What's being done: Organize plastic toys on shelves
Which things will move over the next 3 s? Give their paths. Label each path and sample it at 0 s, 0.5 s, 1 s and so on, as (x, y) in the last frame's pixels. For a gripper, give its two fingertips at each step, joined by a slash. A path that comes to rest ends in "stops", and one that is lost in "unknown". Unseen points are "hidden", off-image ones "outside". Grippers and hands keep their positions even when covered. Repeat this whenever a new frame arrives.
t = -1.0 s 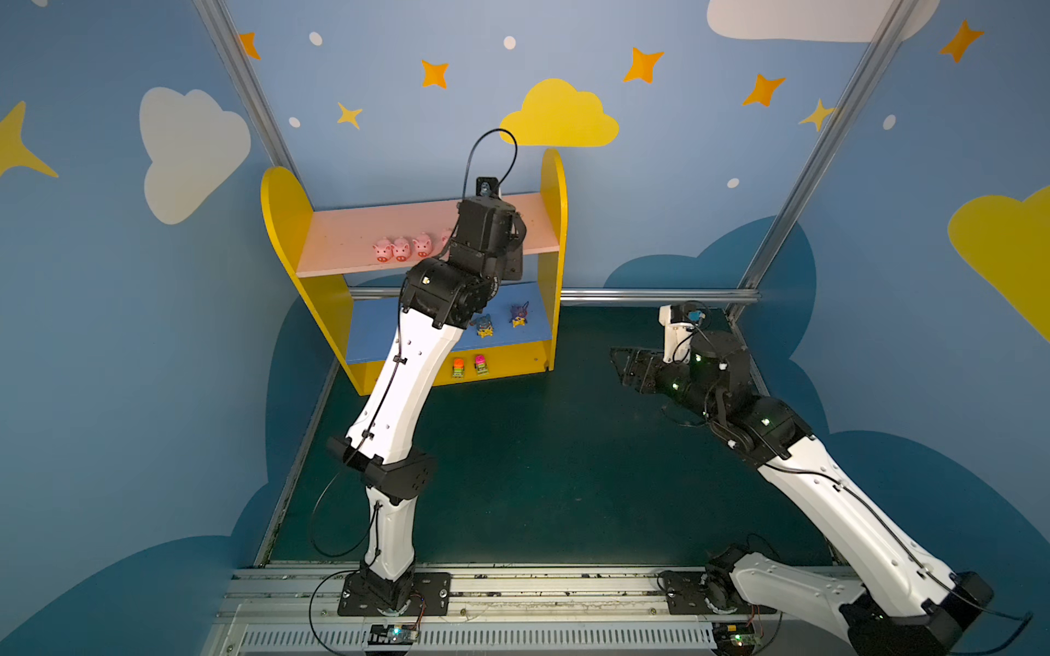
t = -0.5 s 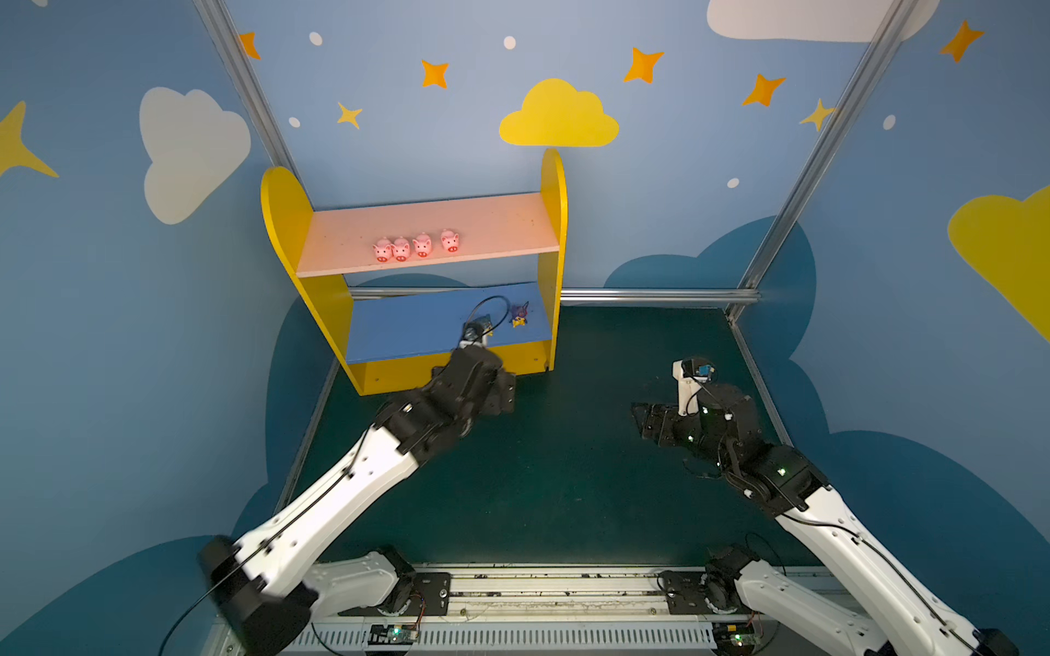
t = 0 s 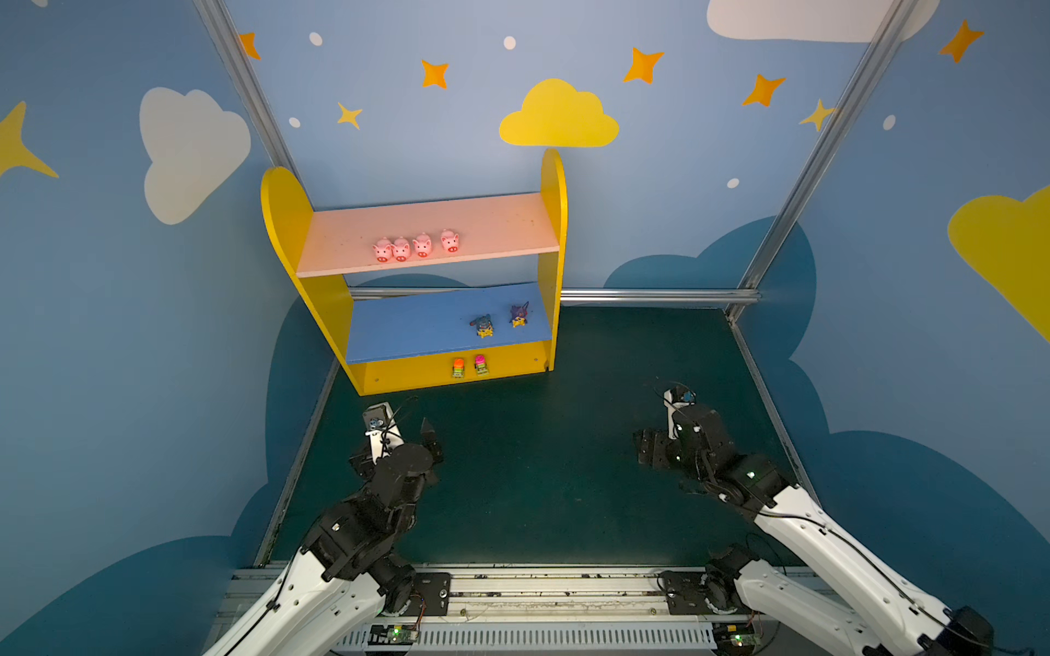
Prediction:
left gripper: (423, 421)/(441, 438) (409, 416)/(428, 433) (405, 409)/(421, 428) (418, 402)/(430, 422) (429, 396)/(442, 420) stops
right gripper: (638, 461)/(635, 433) (642, 457)/(642, 430) (648, 450)/(650, 425) (659, 437)/(663, 414) (665, 424)/(667, 400) stops

